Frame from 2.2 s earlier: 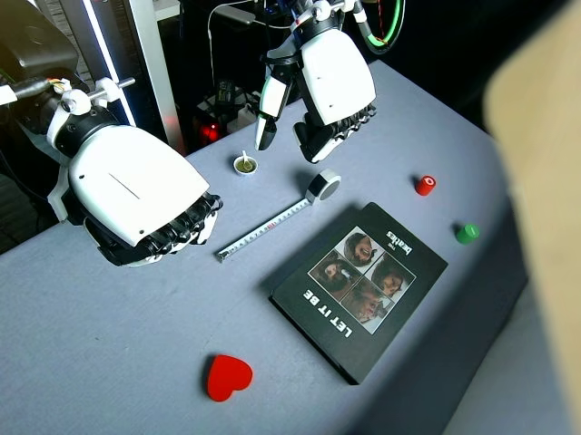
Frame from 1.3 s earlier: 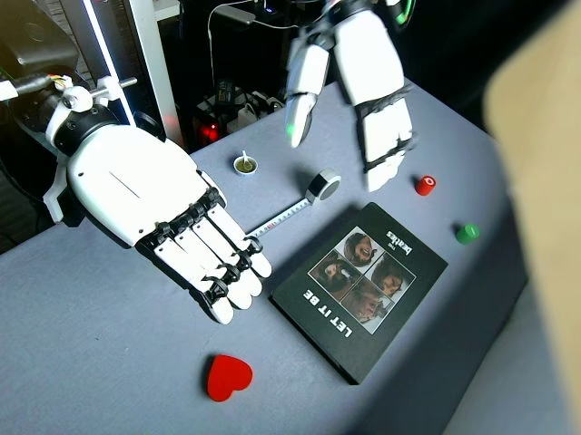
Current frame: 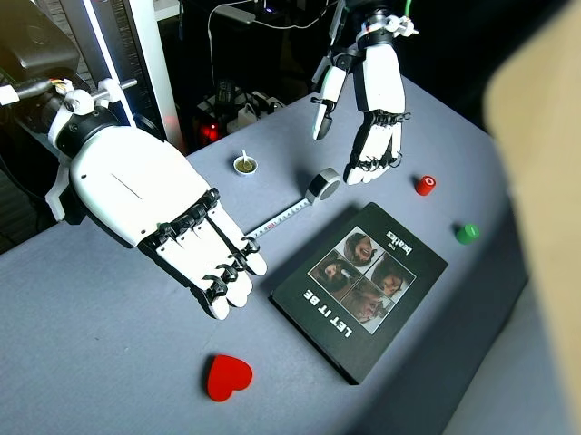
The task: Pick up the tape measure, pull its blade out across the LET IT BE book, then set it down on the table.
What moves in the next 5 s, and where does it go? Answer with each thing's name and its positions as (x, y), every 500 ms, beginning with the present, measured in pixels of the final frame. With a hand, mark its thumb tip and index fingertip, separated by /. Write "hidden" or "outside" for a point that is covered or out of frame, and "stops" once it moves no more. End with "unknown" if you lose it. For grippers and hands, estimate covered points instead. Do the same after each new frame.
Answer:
grey tape measure: (322, 187) (322, 187) (322, 187) (322, 187) (322, 187) (322, 186) (321, 185) (320, 185) (319, 184) (312, 180) (311, 177)
left robot hand: (216, 206)/(263, 272) (216, 205)/(262, 271) (215, 205)/(261, 271) (215, 205)/(262, 271) (215, 205)/(263, 271) (215, 205)/(263, 271) (215, 205)/(262, 271) (216, 204)/(263, 270) (216, 204)/(263, 269) (220, 202)/(266, 265) (247, 201)/(291, 259)
right robot hand: (317, 139)/(349, 183) (319, 149)/(352, 190) (317, 160)/(350, 197) (316, 163)/(349, 198) (315, 164)/(347, 198) (311, 168)/(342, 201) (307, 171)/(337, 203) (306, 173)/(335, 205) (304, 176)/(332, 206) (298, 176)/(320, 201) (296, 175)/(314, 197)

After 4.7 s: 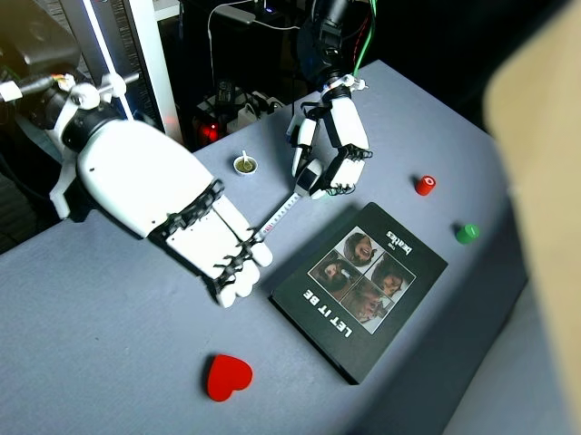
grey tape measure: (309, 178) (313, 176) (349, 176) (385, 175) (415, 175) (418, 175) stops
left robot hand: (222, 201)/(268, 263) (264, 201)/(306, 256) (296, 218)/(331, 263) (328, 235)/(355, 269) (355, 250)/(377, 276) (362, 255)/(385, 283) (367, 258)/(387, 286) (367, 260)/(387, 289) (366, 259)/(382, 285) (365, 258)/(376, 277) (364, 257)/(372, 272)
right robot hand: (295, 176)/(313, 197) (297, 175)/(315, 198) (332, 175)/(352, 199) (366, 174)/(388, 200) (395, 174)/(418, 201) (398, 174)/(422, 202) stops

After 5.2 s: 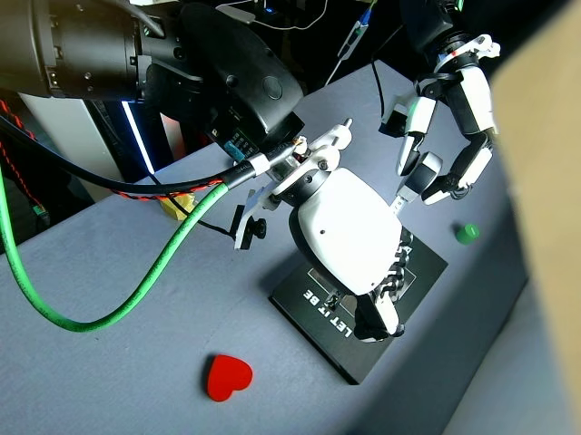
left robot hand: (364, 257)/(371, 271) (362, 259)/(365, 266) (356, 266)/(359, 273) (342, 286)/(345, 295) (335, 297)/(344, 311) (342, 280)/(363, 304) (349, 264)/(370, 293) (353, 266)/(371, 292) (356, 268)/(371, 291) (358, 270)/(367, 285) (357, 274)/(362, 284)

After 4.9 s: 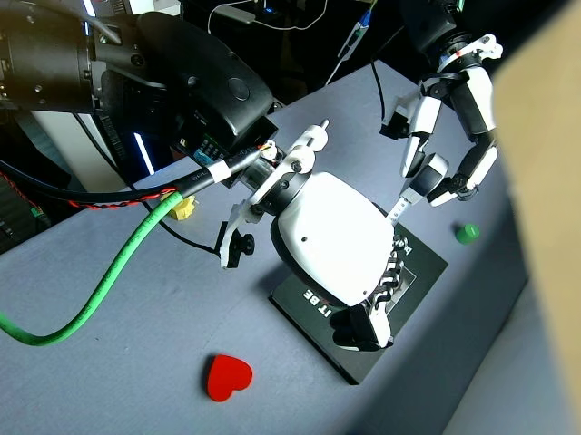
left robot hand: (359, 271)/(364, 281) (350, 288)/(355, 298) (342, 306)/(347, 315) (334, 324)/(338, 333) (308, 380)/(312, 386) (280, 433)/(284, 433) (272, 433)/(277, 433) (272, 433)/(278, 433) (292, 381)/(305, 433) (303, 304)/(361, 410) (311, 222)/(402, 326)
right robot hand: (404, 176)/(431, 203) (404, 176)/(432, 204) (404, 177)/(432, 204) (404, 178)/(433, 205) (405, 177)/(435, 205) (407, 177)/(436, 205) (407, 177)/(436, 205) (407, 177)/(436, 205) (404, 175)/(432, 204) (405, 172)/(430, 199) (416, 174)/(439, 198)

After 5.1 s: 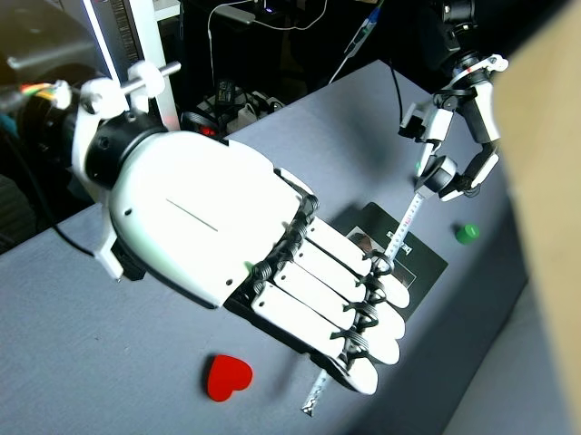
grey tape measure: (437, 176) (433, 171) (440, 169) (427, 174) (430, 176) (437, 178) (442, 178) (444, 178) (437, 174) (423, 165) (409, 157)
left robot hand: (313, 208)/(406, 304) (302, 203)/(380, 293) (298, 202)/(371, 287) (295, 204)/(369, 287) (294, 204)/(369, 286) (294, 204)/(369, 286) (294, 204)/(368, 286) (294, 204)/(367, 286) (294, 204)/(366, 285) stops
right robot hand: (418, 175)/(442, 198) (415, 167)/(435, 192) (423, 166)/(442, 190) (410, 170)/(427, 194) (414, 173)/(431, 196) (421, 174)/(437, 197) (425, 174)/(443, 197) (428, 175)/(445, 198) (420, 170)/(437, 194) (407, 161)/(423, 186) (393, 152)/(408, 178)

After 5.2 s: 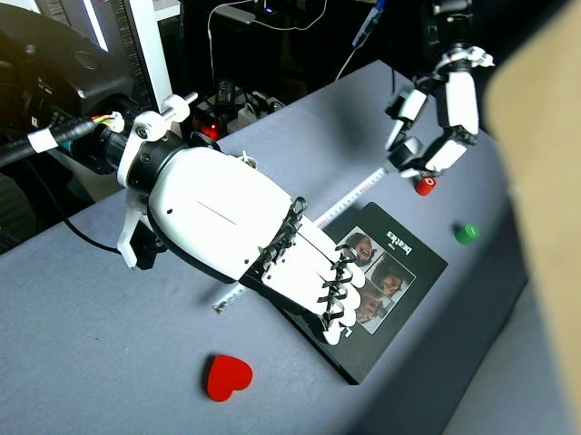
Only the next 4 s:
grey tape measure: (404, 154) (382, 157) (363, 161) (359, 175) (363, 189) stops
left robot hand: (291, 204)/(361, 285) (288, 201)/(358, 281) (286, 199)/(355, 277) (285, 197)/(353, 273) (285, 197)/(352, 272) (284, 198)/(342, 275) (280, 207)/(305, 273) (275, 214)/(282, 250) (274, 215)/(279, 245)
right robot hand: (388, 149)/(402, 175) (367, 151)/(381, 176) (349, 155)/(363, 180) (347, 165)/(362, 195) (357, 155)/(385, 198) (389, 143)/(428, 189) (427, 159)/(458, 168) (403, 170)/(424, 156) (351, 183)/(371, 160)

